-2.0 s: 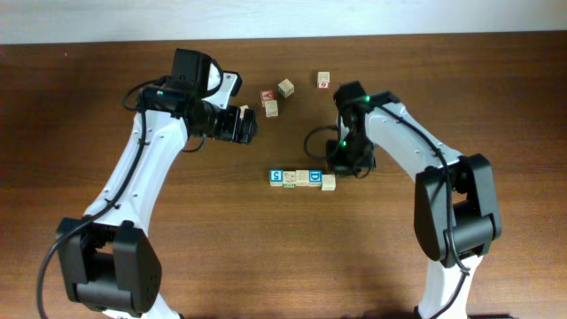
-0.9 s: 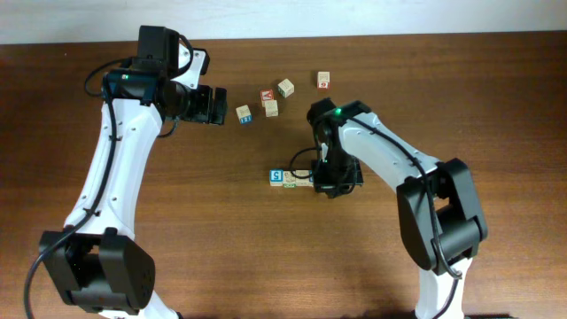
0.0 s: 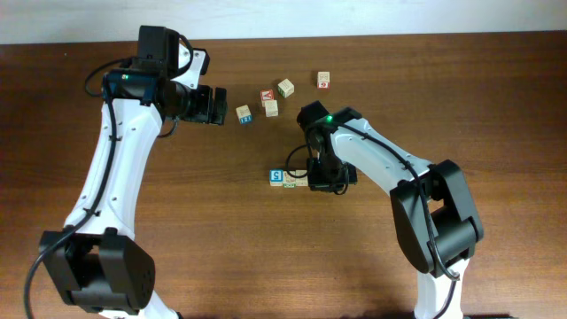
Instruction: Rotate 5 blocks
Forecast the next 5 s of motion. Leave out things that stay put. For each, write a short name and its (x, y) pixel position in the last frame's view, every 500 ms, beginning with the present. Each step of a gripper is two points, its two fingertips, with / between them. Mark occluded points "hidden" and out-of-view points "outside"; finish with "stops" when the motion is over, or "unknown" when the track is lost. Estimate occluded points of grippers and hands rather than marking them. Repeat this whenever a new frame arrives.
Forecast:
robot's left gripper: (183, 104)/(226, 109) (183, 104)/(226, 109) (183, 108)/(226, 108) (192, 120)/(231, 115) (175, 119)/(216, 110) (175, 119)/(216, 110) (175, 119)/(216, 111) (175, 120)/(216, 111) (175, 120)/(216, 111) (175, 120)/(216, 111) (156, 121)/(197, 108)
robot's right gripper: (328, 191)/(328, 191) (328, 190)/(328, 190) (323, 140)/(328, 140) (312, 146)/(312, 146) (285, 188)/(285, 188) (286, 196)/(286, 196) (289, 192)/(289, 192) (288, 190)/(288, 190) (281, 164)/(282, 164) (274, 156)/(274, 156) (262, 166)/(262, 166)

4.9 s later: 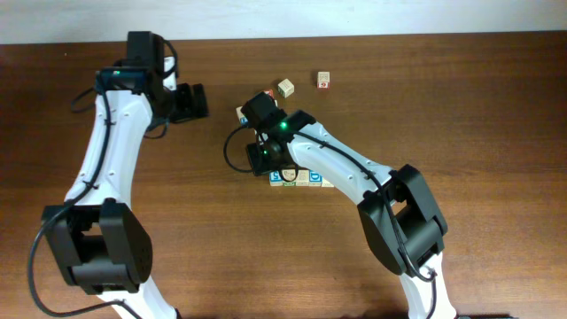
robot's left gripper: (163, 120)/(204, 109) (138, 124)/(179, 108) (138, 127)/(179, 111) (138, 127)/(179, 111) (138, 127)/(178, 111) (138, 127)/(178, 111) (137, 127)/(178, 111) (138, 127)/(178, 111) (138, 127)/(178, 111) (138, 127)/(179, 111) (148, 127)/(185, 114)
robot's right gripper: (262, 165)/(262, 165) (263, 170)/(263, 170) (267, 172)/(267, 172) (269, 166)/(269, 166) (293, 192)/(294, 192) (292, 198)/(292, 198) (291, 191)/(291, 191) (290, 189)/(291, 189) (291, 189)/(291, 189) (292, 190)/(292, 190) (305, 130)/(306, 130)

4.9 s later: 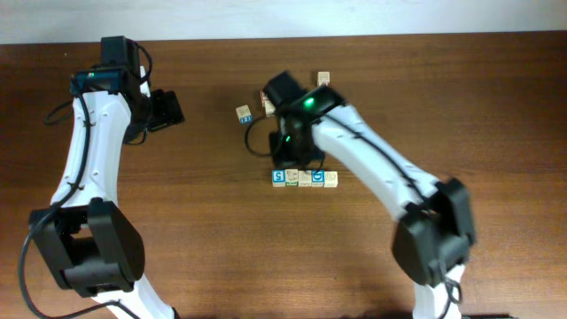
robot's left gripper: (142, 132)/(179, 118) (156, 111)/(198, 100) (153, 110)/(195, 100) (153, 110)/(195, 99) (153, 110)/(195, 99) (153, 110)/(195, 99) (170, 115)/(206, 105) (210, 126)/(223, 123) (234, 147)/(234, 147) (253, 171)/(253, 171) (265, 172)/(265, 172)
robot's right gripper: (288, 159)/(288, 159) (303, 133)/(303, 133) (289, 158)/(289, 158) (291, 165)/(291, 165) (290, 167)/(290, 167) (290, 167)/(290, 167) (335, 100)/(337, 100) (348, 117)/(348, 117) (372, 149)/(372, 149) (358, 167)/(359, 167) (361, 168)/(361, 168)

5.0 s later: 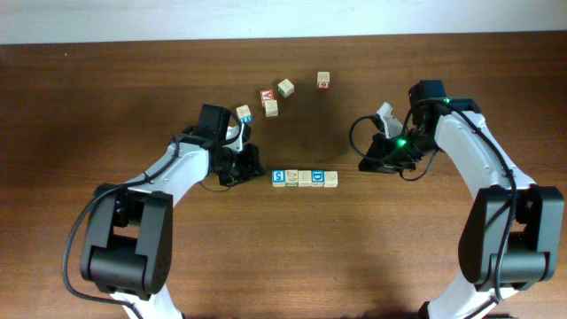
wooden block with green letter: (291, 178) (295, 179) (296, 179) (296, 179) (297, 179) (301, 179) stops
wooden block with red-lettered side: (330, 179) (334, 178) (335, 178) (335, 178) (336, 178) (340, 178) stops
robot's left gripper: (265, 172)/(265, 172) (275, 178)/(275, 178) (275, 177)/(275, 177) (268, 179)/(268, 179) (276, 183)/(276, 183) (281, 180)/(281, 180) stops
robot's right gripper: (361, 168)/(361, 168) (362, 168)/(362, 168) (362, 169)/(362, 169) (361, 168)/(362, 168) (362, 169)/(362, 169) (363, 169)/(363, 169) (361, 177)/(362, 178) (361, 175)/(361, 175) (361, 175)/(361, 175) (360, 178)/(360, 178) (351, 181)/(351, 181)

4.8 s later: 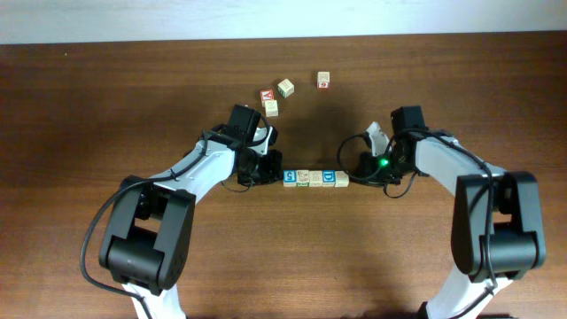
wooden block with blue 5: (290, 179) (289, 178) (288, 178) (288, 178) (287, 177) (286, 177) (284, 176) (283, 176) (279, 174) (275, 173) (271, 172)
wooden block with green letter: (303, 179) (302, 179) (302, 179) (301, 179) (301, 178) (299, 177) (298, 177) (296, 176) (292, 174) (287, 172) (280, 170)
plain wooden block: (315, 179) (315, 179) (315, 179) (315, 180) (313, 178) (312, 178) (310, 177) (309, 176) (304, 174) (299, 170) (291, 168)
wooden block with blue D: (329, 178) (329, 179) (328, 179) (328, 181) (326, 179) (325, 178) (323, 177) (322, 176) (317, 174) (311, 170) (302, 166)
wooden block with red-lettered side: (342, 179) (341, 179) (341, 180) (340, 181) (339, 179) (338, 178) (337, 178) (335, 177) (330, 174) (324, 169) (314, 164)
robot's left gripper: (282, 177)/(282, 177) (282, 177)/(282, 177) (282, 177)/(282, 177) (281, 176)/(281, 176) (281, 176)/(281, 176) (280, 176)/(280, 176) (280, 176)/(280, 176) (277, 175)/(277, 175) (275, 175)/(275, 175) (268, 173)/(268, 173) (263, 173)/(263, 173)
robot's right gripper: (352, 179)/(352, 179) (349, 180)/(350, 180) (349, 181)/(349, 181) (349, 183)/(349, 183) (348, 177)/(348, 177) (352, 177)/(352, 177) (349, 180)/(349, 180) (343, 179)/(343, 179) (341, 177)/(341, 177) (332, 169)/(332, 169) (325, 167)/(325, 167)

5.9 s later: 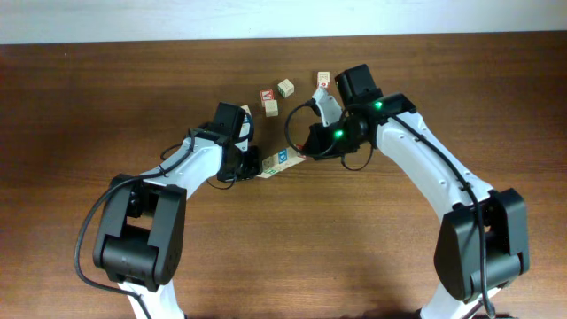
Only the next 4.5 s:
wooden block with red-lettered side: (296, 154) (285, 155) (275, 157) (274, 156) stops
robot's left gripper: (258, 172)/(258, 172) (271, 175)/(271, 175) (269, 174)/(269, 174) (264, 170)/(264, 170) (264, 170)/(264, 170) (264, 170)/(264, 170) (264, 171)/(264, 171) (264, 170)/(264, 170) (264, 170)/(264, 170) (258, 168)/(258, 168)
robot's right gripper: (301, 153)/(302, 153) (275, 159)/(275, 159) (275, 155)/(275, 155) (274, 154)/(274, 154) (275, 153)/(275, 153) (277, 151)/(277, 151) (276, 150)/(277, 150) (274, 153)/(274, 153) (273, 150)/(273, 150) (280, 143)/(280, 143)

